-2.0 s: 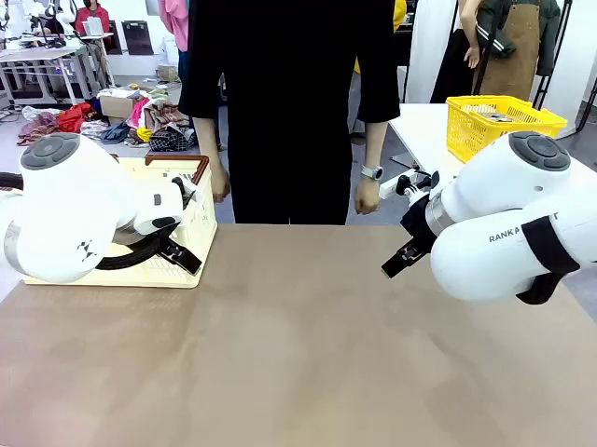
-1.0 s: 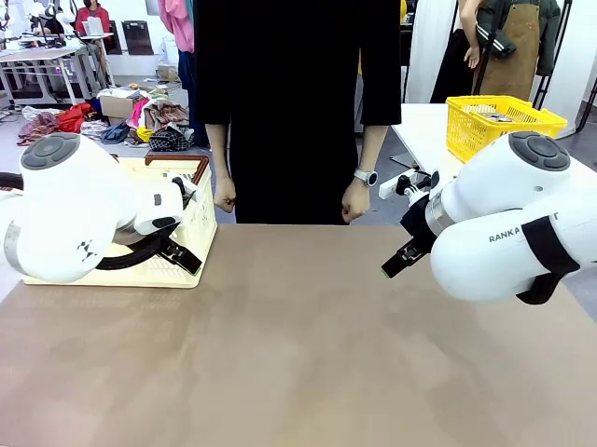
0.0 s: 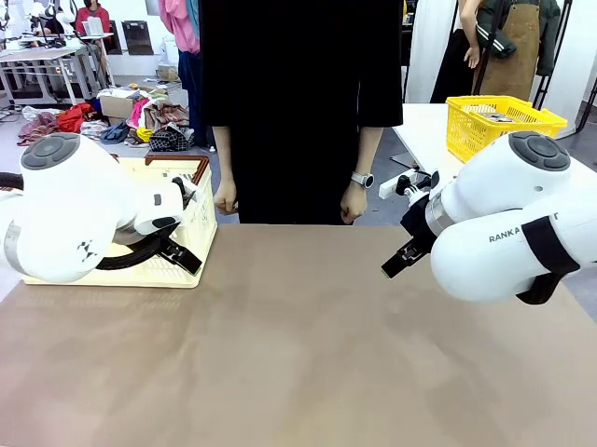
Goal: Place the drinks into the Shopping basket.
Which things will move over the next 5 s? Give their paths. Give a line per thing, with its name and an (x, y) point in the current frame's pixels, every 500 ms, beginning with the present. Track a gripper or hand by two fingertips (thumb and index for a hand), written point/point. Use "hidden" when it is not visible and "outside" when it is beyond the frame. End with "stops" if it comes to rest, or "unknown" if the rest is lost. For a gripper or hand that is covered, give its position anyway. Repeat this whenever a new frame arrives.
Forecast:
green soda can: (482, 134) (482, 134) (482, 134) (482, 134) (482, 134) (482, 134) (482, 134) (482, 134) (480, 6) (404, 176) (327, 284)
hand on the left: (234, 206)/(228, 212) (231, 215)/(227, 219) (225, 211)/(227, 220) (225, 212)/(221, 216) (249, 215)/(243, 219) (272, 218)/(265, 223) (282, 218)/(275, 223) (289, 218)/(281, 223) (285, 222)/(277, 226) (247, 220)/(241, 224) (233, 198)/(229, 202)
hand on the right: (342, 216)/(347, 223) (342, 217)/(346, 223) (342, 218)/(346, 223) (350, 207)/(355, 212) (388, 153)/(397, 154) (427, 98)/(438, 95) (454, 98)/(466, 95) (479, 112)/(491, 110) (469, 7)/(481, 1) (392, 170)/(403, 183) (311, 275)/(331, 311)
robot's left gripper: (195, 273)/(165, 254) (195, 273)/(165, 254) (202, 290)/(171, 273) (155, 237)/(141, 245) outside outside outside stops
robot's right gripper: (417, 254)/(387, 274) (417, 254)/(387, 274) (415, 288)/(383, 300) (465, 245)/(452, 220) outside outside outside stops

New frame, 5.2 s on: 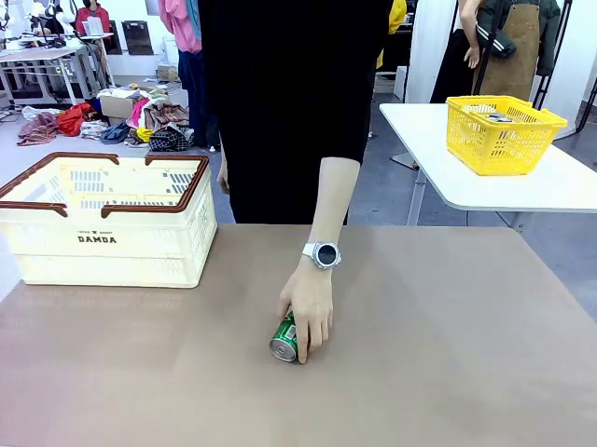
hand on the left: (228, 189)/(225, 194) (226, 195)/(222, 200) (224, 201)/(221, 207) (229, 205)/(233, 210) (242, 205)/(249, 206) (246, 204)/(244, 210) (244, 207)/(241, 212) stops
hand on the right: (279, 317)/(302, 362) (283, 307)/(315, 351) (313, 277)/(346, 310) (387, 211)/(396, 216) (372, 214)/(374, 220) (356, 213)/(361, 218) (355, 213)/(359, 217) (353, 212)/(357, 217) (350, 215)/(354, 220) stops
robot's left gripper: outside outside outside (13, 162)/(12, 204) (190, 233)/(150, 256) (228, 251)/(185, 267) (272, 281)/(223, 279) (313, 282)/(263, 269) (321, 278)/(272, 271) (323, 283)/(275, 272) (329, 289)/(292, 266)

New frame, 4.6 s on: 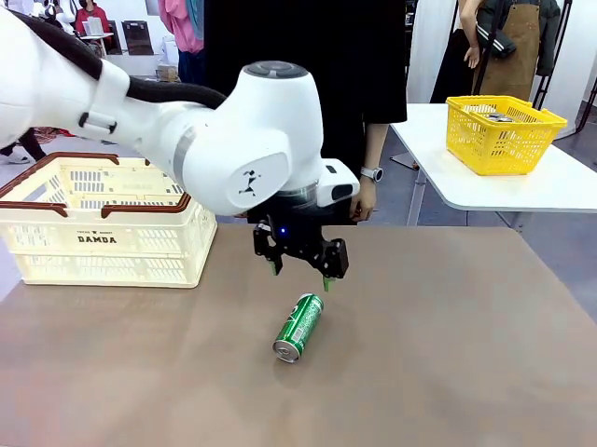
green soda can: (298, 328) (299, 328) (299, 328) (299, 329) (299, 329) (296, 326) (290, 289) (271, 244) (266, 229) (194, 170) (138, 139)
hand on the right: (351, 215)/(354, 221) (350, 217)/(355, 222) (350, 219)/(356, 223) (349, 221)/(356, 224) (350, 221)/(358, 225) (351, 222)/(358, 225) (351, 222)/(358, 225) (369, 220)/(376, 225) (379, 218)/(383, 223) (361, 220)/(367, 224) (350, 221)/(357, 225)
robot's left gripper: (328, 288)/(283, 272) (329, 290)/(292, 267) (320, 323)/(284, 303) (324, 344)/(287, 326) (321, 338)/(290, 325) (312, 338)/(294, 330) (308, 306)/(291, 299) (284, 238)/(264, 231) (287, 245)/(268, 237) (239, 169)/(219, 166) (125, 158)/(107, 158)

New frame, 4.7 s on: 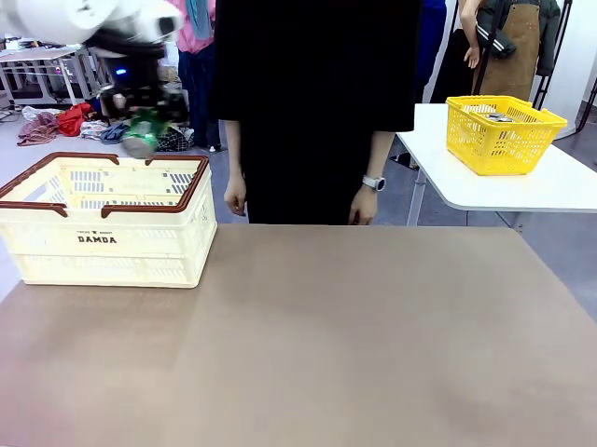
green soda can: (145, 129) (134, 145) (122, 161) (116, 183) (134, 225) (138, 236) (141, 236) (149, 242) stops
hand on the left: (243, 210)/(243, 216) (244, 210)/(244, 216) (245, 210)/(245, 217) (248, 207)/(248, 214) (269, 171)/(271, 179) (304, 85)/(316, 95) (292, 106)/(305, 119) (245, 187)/(245, 195) (240, 207)/(235, 213) (243, 212)/(238, 216) (244, 215)/(240, 220)
hand on the right: (350, 222)/(357, 225) (350, 221)/(358, 225) (351, 221)/(358, 225) (348, 217)/(354, 222) (326, 184)/(326, 195) (292, 106)/(278, 121) (305, 120)/(294, 136) (364, 195)/(363, 203) (358, 214)/(361, 220) (359, 207)/(362, 212) (358, 218)/(364, 221)
robot's left gripper: (176, 139)/(157, 138) (116, 165)/(98, 165) (118, 167)/(100, 167) (135, 195)/(118, 195) (150, 231)/(134, 230) (151, 233)/(136, 232) (154, 230)/(133, 228) (159, 220)/(122, 218) (146, 192)/(107, 192) (110, 147)/(70, 158) (3, 173)/outside

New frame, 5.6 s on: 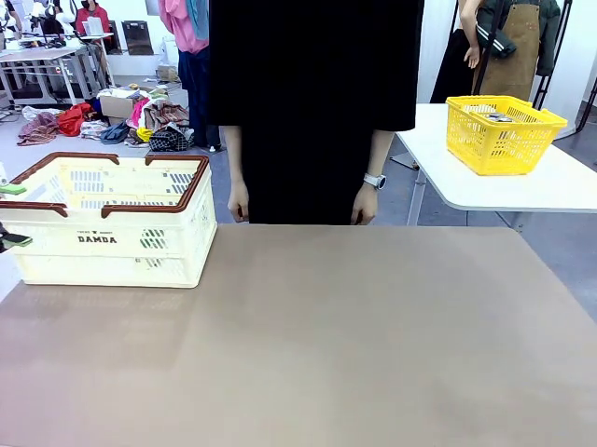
blue soda can: (493, 136) (493, 136) (493, 136) (493, 136) (493, 136) (493, 136) (489, 137) (484, 139) (377, 270) (353, 326) (353, 326)
hand on the left: (246, 216)/(242, 222) (251, 219)/(246, 223) (237, 186)/(229, 190) (251, 178)/(243, 181) (267, 195)/(260, 199) (285, 217)/(277, 223) (267, 218)/(261, 223) (250, 219)/(244, 223) (236, 192)/(234, 196) (243, 179)/(242, 183) (252, 190)/(249, 195)
hand on the right: (353, 222)/(359, 224) (358, 222)/(365, 224) (365, 218)/(368, 223) (369, 217)/(373, 221) (422, 171)/(431, 173) (487, 115)/(502, 114) (481, 116)/(505, 114) (476, 118)/(507, 114) (388, 264)/(410, 288) (342, 346)/(387, 352) (363, 294)/(392, 299)
robot's left gripper: (23, 194)/(32, 240) (11, 199)/(20, 247) stops

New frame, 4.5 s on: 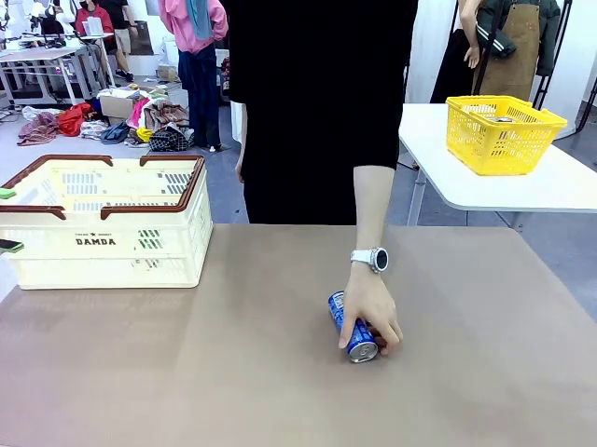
green soda can: (491, 141) (491, 141) (491, 141) (491, 141) (491, 141) (482, 137) (469, 132) (455, 126) (441, 120) (391, 139) (343, 159)
hand on the left: (243, 179)/(242, 183) (252, 190)/(249, 195) (260, 201)/(256, 206) (261, 208)/(256, 213) (257, 211)/(251, 217) (261, 217)/(256, 221) (259, 216)/(254, 221) (257, 215)/(252, 220) (255, 214)/(250, 220) (250, 214)/(245, 219) (245, 213)/(240, 218)
hand on the right: (342, 346)/(387, 352) (363, 294)/(392, 299) (384, 242)/(397, 246) (382, 217)/(389, 221) (367, 210)/(371, 214) (378, 189)/(385, 192) (397, 157)/(407, 160) (415, 125)/(428, 129) (433, 94)/(450, 97) (385, 111)/(402, 121) (334, 135)/(351, 152)
robot's left gripper: (11, 199)/(21, 247) (11, 199)/(21, 247) (11, 199)/(21, 247) (2, 185)/(14, 234) (106, 178)/(89, 230) (194, 212)/(172, 260) (201, 221)/(174, 266) (331, 227)/(276, 252) (331, 227)/(276, 252) (336, 231)/(279, 250) (262, 184)/(215, 215)

